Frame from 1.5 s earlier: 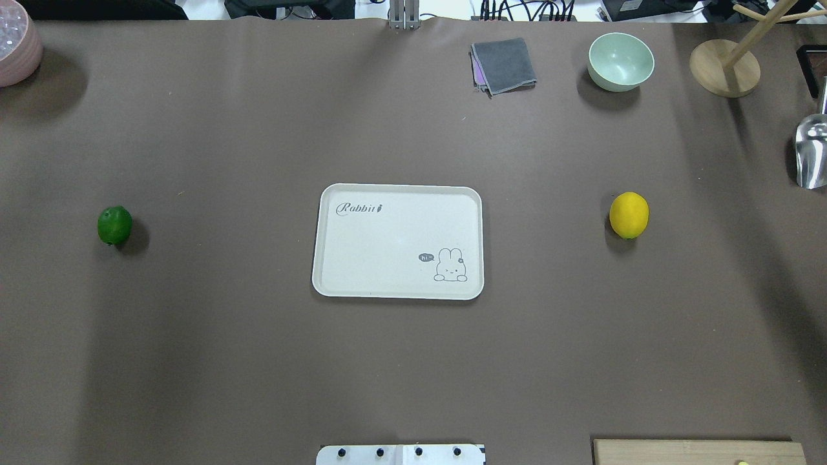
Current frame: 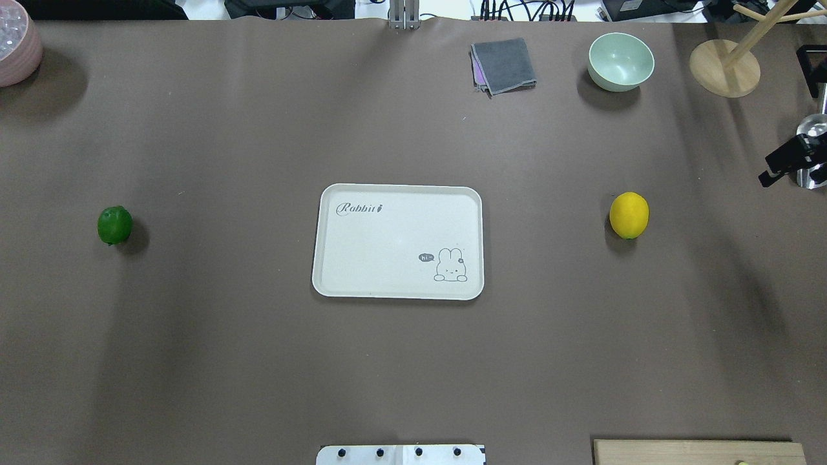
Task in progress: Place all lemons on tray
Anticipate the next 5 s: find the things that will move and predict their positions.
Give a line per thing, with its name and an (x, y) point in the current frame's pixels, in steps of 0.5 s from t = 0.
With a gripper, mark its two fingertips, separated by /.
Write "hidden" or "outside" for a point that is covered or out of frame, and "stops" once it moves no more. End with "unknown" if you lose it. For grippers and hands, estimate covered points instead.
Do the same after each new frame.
yellow lemon: (629, 216) (629, 216) (629, 216) (629, 216) (629, 216) (629, 216) (629, 216) (629, 216) (626, 218) (612, 218) (584, 212)
robot's left gripper: outside outside outside (4, 181)/(61, 176) (28, 193)/(83, 188) (61, 204)/(111, 198) (77, 212)/(126, 208) (87, 218)/(134, 215) (97, 221)/(139, 218) (104, 222)/(136, 220) (109, 221)/(133, 220)
robot's right gripper: (764, 184)/(811, 181) (687, 201)/(733, 196) (646, 213)/(691, 207) (636, 215)/(680, 209) (623, 205)/(667, 200) (617, 203)/(661, 198) (612, 208)/(654, 203) (608, 209)/(648, 204) (604, 217)/(632, 214) (594, 216)/(622, 214) (560, 198)/(588, 193)

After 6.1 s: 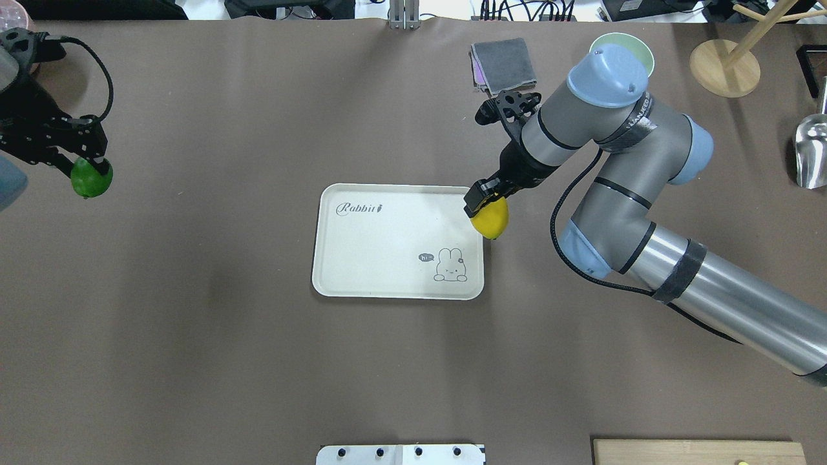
yellow lemon: (488, 216) (471, 234) (457, 251) (449, 252) stops
green lemon: (90, 176) (105, 147) (115, 131) (131, 133) (172, 145) (237, 164) (297, 185) (338, 214) (347, 225) stops
robot's left gripper: (79, 174)/(107, 171) (91, 141)/(122, 137) (100, 130)/(132, 126) (108, 128)/(139, 124) (173, 141)/(203, 136) (242, 162)/(271, 156) (297, 193)/(323, 186) (326, 215)/(350, 209) (338, 228)/(362, 222) (325, 224)/(372, 212) (245, 197)/(295, 188)
robot's right gripper: (469, 212)/(494, 201) (449, 234)/(473, 220) (439, 251)/(462, 236) (436, 244)/(467, 225) (472, 192)/(507, 175) (529, 183)/(564, 168) (601, 163)/(638, 153) (650, 149)/(692, 147) (705, 141)/(750, 141) (764, 162)/(810, 163) (812, 181)/outside

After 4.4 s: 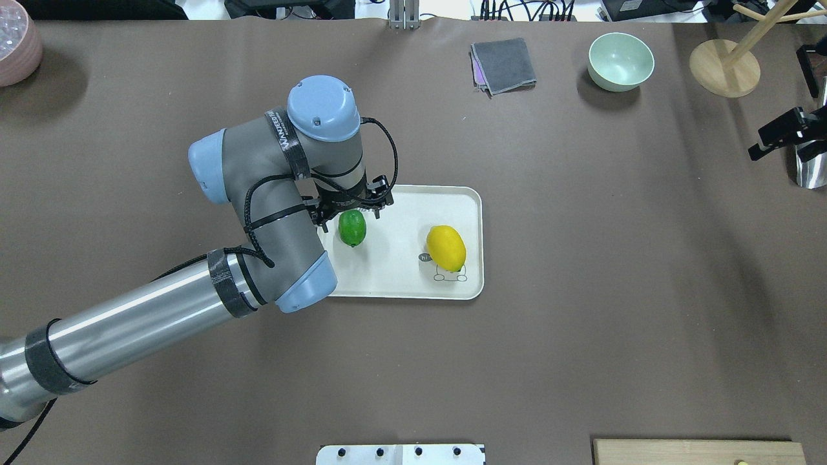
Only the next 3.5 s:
robot's left gripper: (327, 227)/(374, 215) (270, 204)/(319, 194) (124, 181)/(176, 177) outside/(38, 202) outside outside outside outside
robot's right gripper: (754, 156)/(800, 157) (806, 179)/outside outside outside outside outside outside outside

